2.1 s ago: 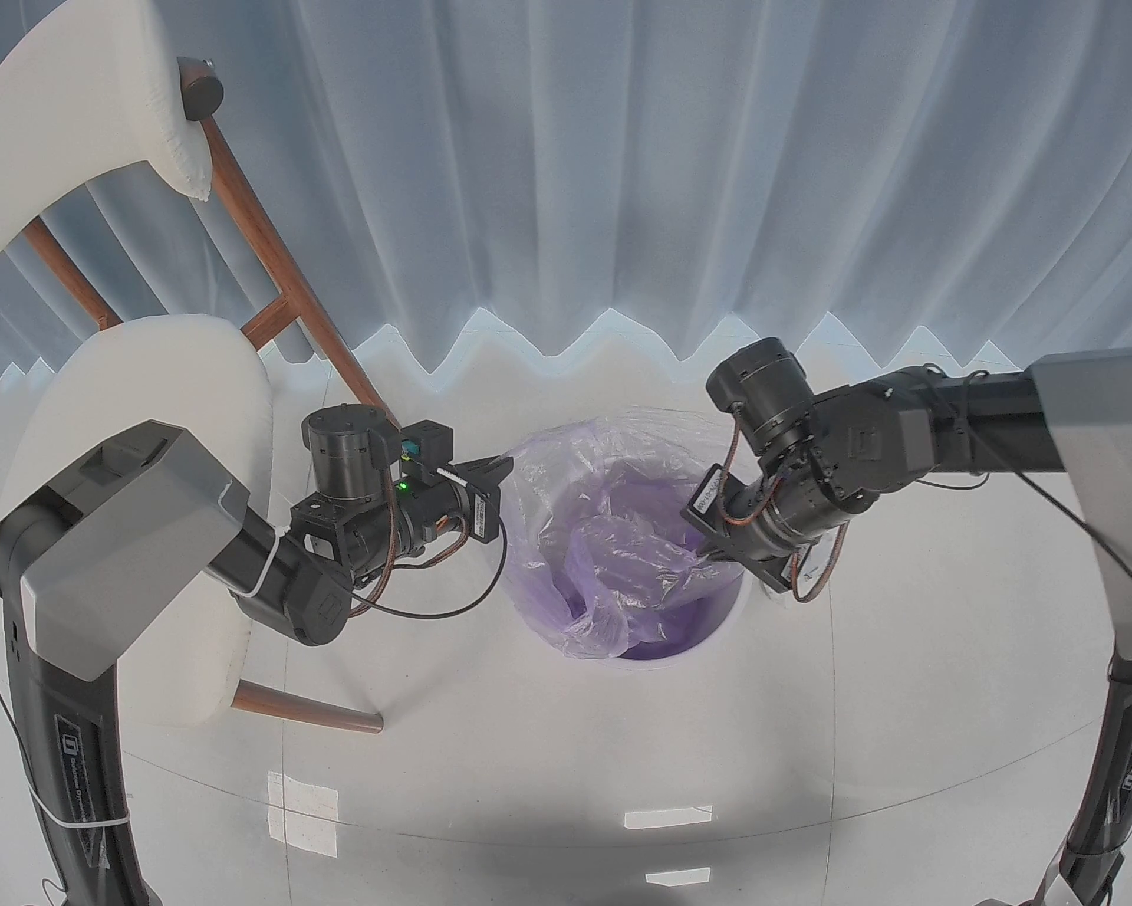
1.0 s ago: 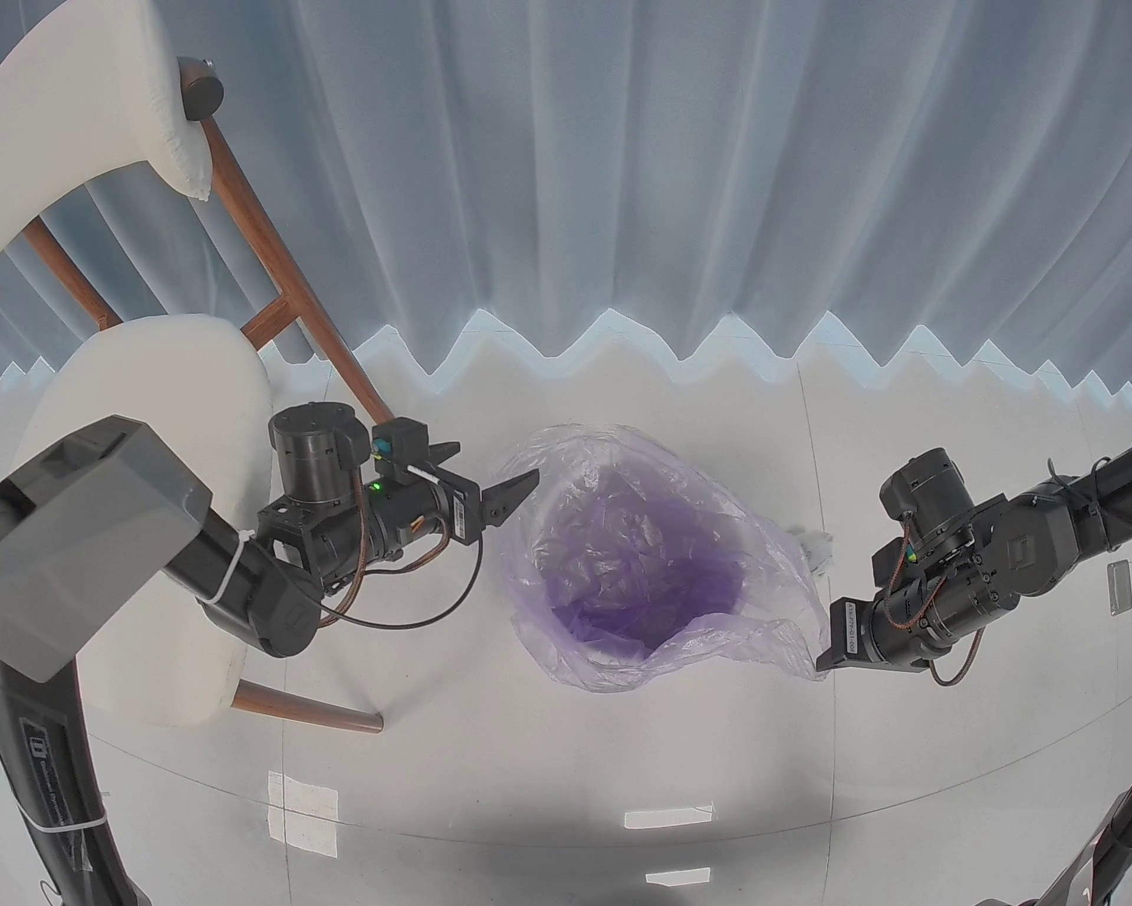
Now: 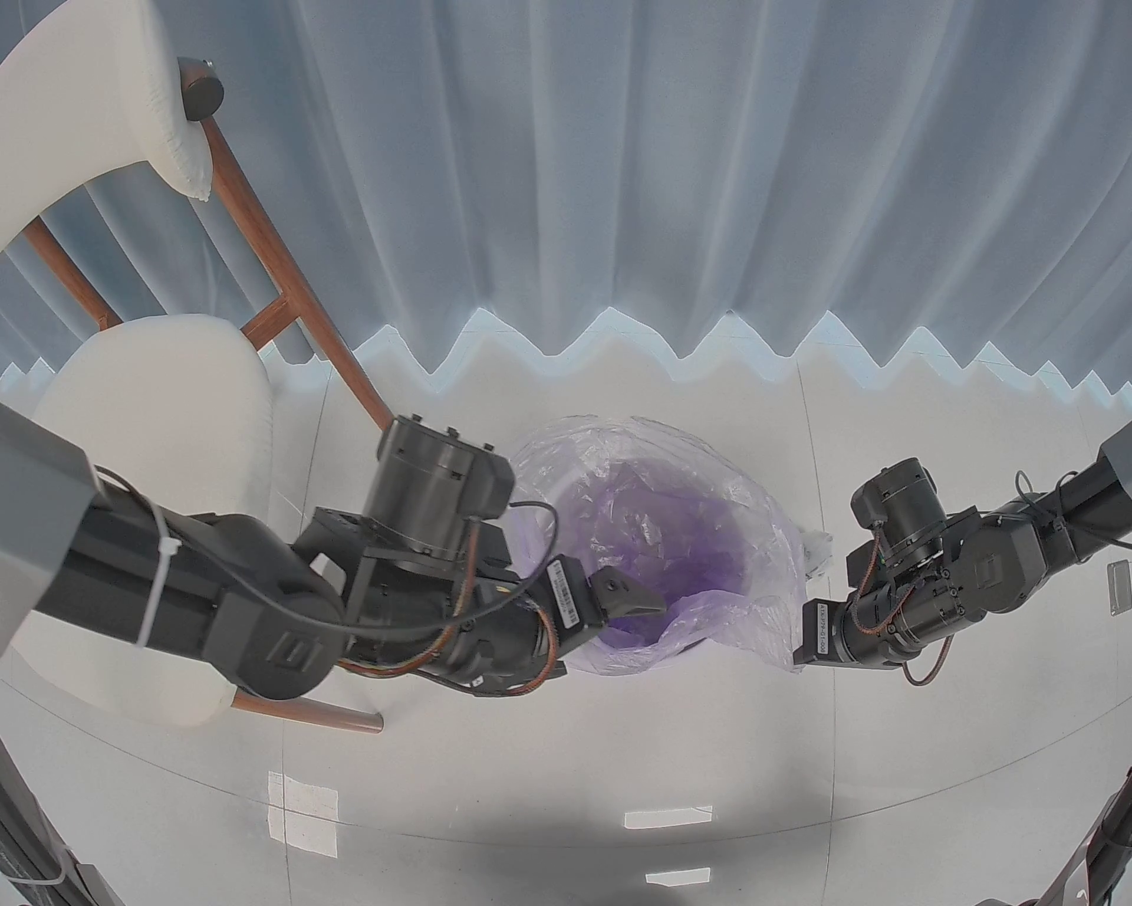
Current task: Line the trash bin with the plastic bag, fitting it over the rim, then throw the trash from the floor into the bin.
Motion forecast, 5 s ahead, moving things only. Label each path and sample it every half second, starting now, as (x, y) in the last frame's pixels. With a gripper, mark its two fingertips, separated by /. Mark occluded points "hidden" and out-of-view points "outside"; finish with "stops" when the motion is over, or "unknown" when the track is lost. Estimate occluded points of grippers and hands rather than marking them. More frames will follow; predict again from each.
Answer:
purple plastic bag: (647, 550) (655, 563) (669, 571) (676, 573) (676, 576) (677, 576) (678, 577) (679, 578) (677, 573) (667, 563) (657, 553)
robot's left gripper: (565, 665)/(658, 607) (589, 688)/(596, 686) (556, 727)/(561, 727) (536, 712)/(541, 712) (515, 706)/(579, 705) (514, 685)/(608, 699) (596, 584)/(693, 627) (600, 534)/(690, 570) (608, 533)/(613, 535) (563, 477)/(567, 479) (505, 454)/(509, 454)
robot's right gripper: (799, 661)/(803, 662) (800, 656)/(804, 656) (811, 642)/(815, 643) (798, 645)/(802, 646) (780, 630)/(803, 640) (773, 595)/(837, 624) (781, 530)/(843, 556) (766, 472)/(827, 495) (749, 484)/(809, 504) (763, 466)/(767, 467) (751, 451)/(754, 452)

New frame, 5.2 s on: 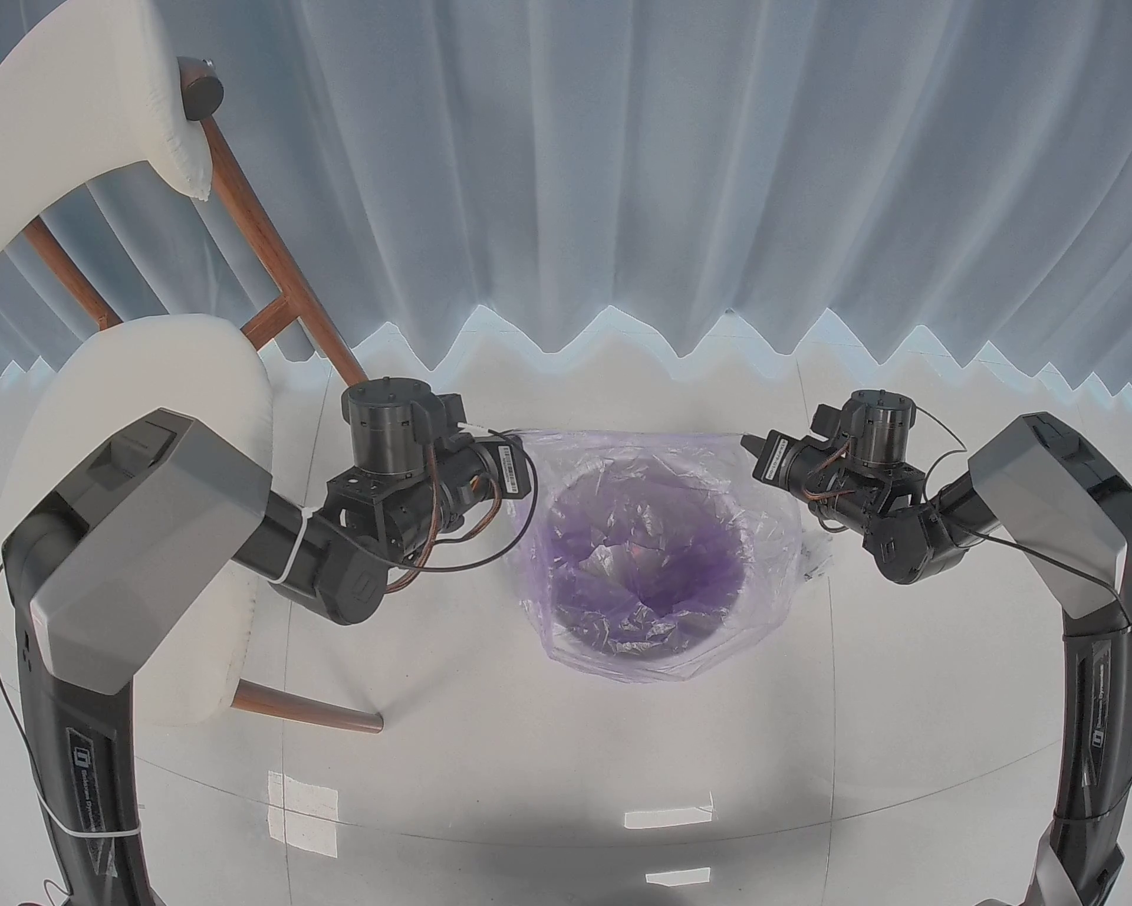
robot's left gripper: (512, 436)/(516, 436) (524, 457)/(528, 456) (509, 478)/(513, 476) (506, 482)/(509, 481) (485, 472)/(505, 462) (454, 484)/(523, 448) (431, 460)/(503, 419) (460, 542)/(545, 509) (524, 615)/(617, 595) (531, 598)/(620, 576) (568, 587)/(573, 586)
robot's right gripper: (747, 444)/(750, 445) (740, 441)/(743, 442) (724, 452)/(727, 453) (704, 430)/(754, 451) (734, 424)/(787, 452) (772, 432)/(826, 462) (792, 429)/(846, 458) (803, 459)/(858, 483) (798, 478)/(854, 501) (781, 482)/(840, 503) (785, 479)/(844, 500)

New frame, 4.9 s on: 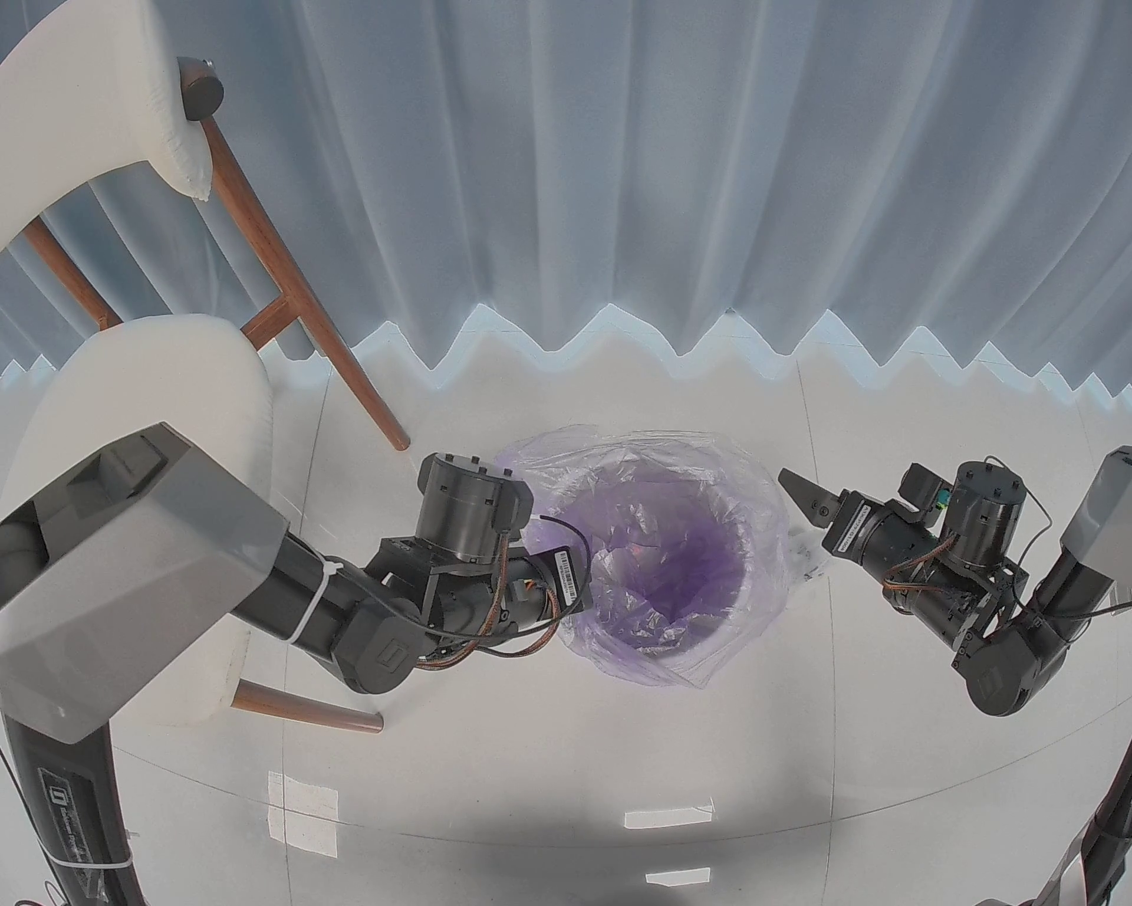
purple plastic bag: (646, 550) (640, 558) (637, 565) (637, 568) (637, 569) (636, 569) (634, 568) (631, 568) (626, 568) (617, 572) (617, 572)
robot's left gripper: (567, 582)/(586, 577) (500, 617)/(505, 615) (513, 654)/(518, 653) (501, 638)/(505, 637) (488, 621)/(523, 612) (425, 636)/(510, 617) (287, 591)/(369, 562) (156, 583)/(209, 543) (141, 582)/(191, 540) (129, 601)/(178, 560) (125, 608)/(172, 570)
robot's right gripper: (785, 479)/(844, 500) (785, 481)/(844, 503) (787, 484)/(846, 506) (784, 513)/(845, 532) (783, 523)/(845, 541) (790, 533)/(851, 550) (801, 603)/(865, 607) (751, 657)/(819, 639) (739, 614)/(805, 603) (741, 647)/(804, 634) (748, 622)/(812, 610)

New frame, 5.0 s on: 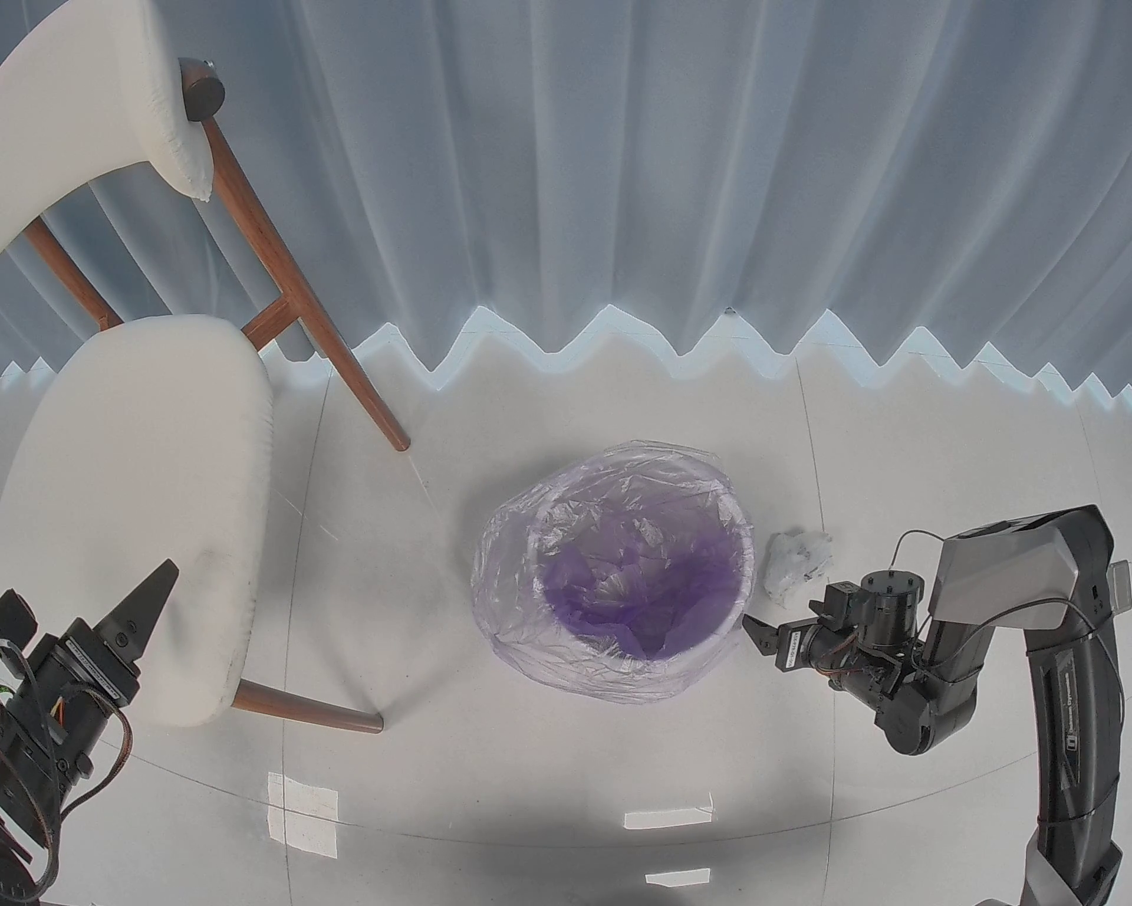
crumpled white trash: (798, 564) (798, 564) (798, 564) (798, 564) (798, 564) (800, 567) (816, 571) (841, 576) (867, 579) (898, 574) (929, 568)
robot's left gripper: (125, 608)/(172, 570) (130, 582)/(171, 545) (123, 547)/(164, 502) (133, 535)/(178, 489) (141, 544)/(188, 499) (149, 546)/(196, 503) (140, 547)/(190, 507) (128, 544)/(179, 509) (108, 599)/(172, 598) (54, 678)/(122, 705) (54, 754)/(141, 797)
robot's right gripper: (748, 622)/(812, 610) (820, 584)/(875, 596) (836, 578)/(893, 593) (810, 519)/(868, 532) (792, 530)/(848, 539) (795, 550)/(837, 556) (818, 554)/(823, 555) (846, 568)/(851, 569) (885, 553)/(892, 554) (916, 533)/(922, 533) (949, 549)/(956, 548)

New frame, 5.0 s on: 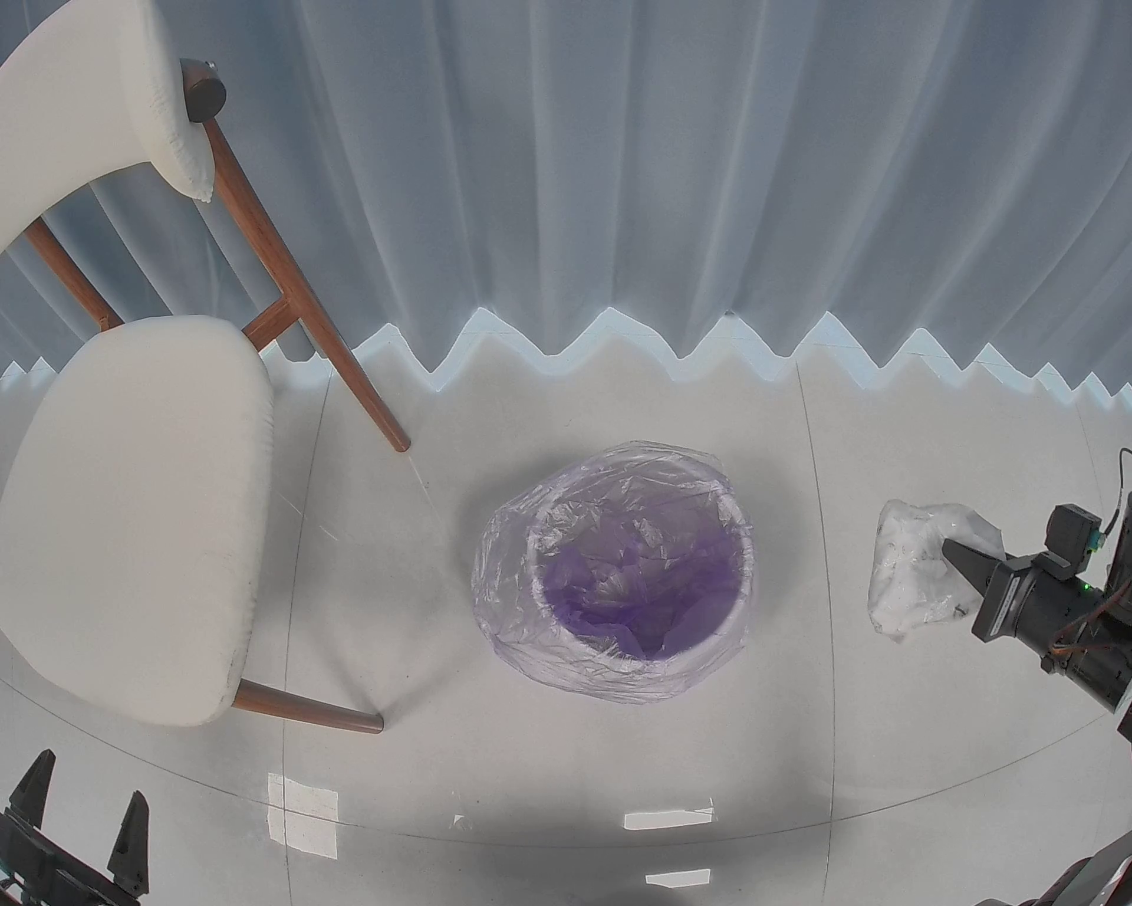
crumpled white trash: (929, 568) (934, 606) (868, 591) (761, 536) (707, 524) (667, 532) (644, 543) (652, 546) (643, 574) stops
robot's left gripper: (54, 754)/(141, 797) (29, 753)/(111, 780) (46, 752)/(124, 787) (7, 752)/(76, 758) (28, 748)/(110, 782) (46, 759)/(130, 801) (15, 749)/(91, 771) (34, 748)/(116, 789) (33, 748)/(115, 788) (34, 748)/(117, 790) (27, 748)/(107, 782)
robot's right gripper: (949, 549)/(956, 548) (958, 584)/(964, 581) (894, 579)/(900, 576) (770, 512)/(777, 509) (722, 501)/(729, 499) (679, 512)/(687, 509) (657, 529)/(664, 525) (666, 529)/(674, 525) (652, 535)/(726, 505) (832, 488)/(901, 463) (1011, 580)/(1064, 544)

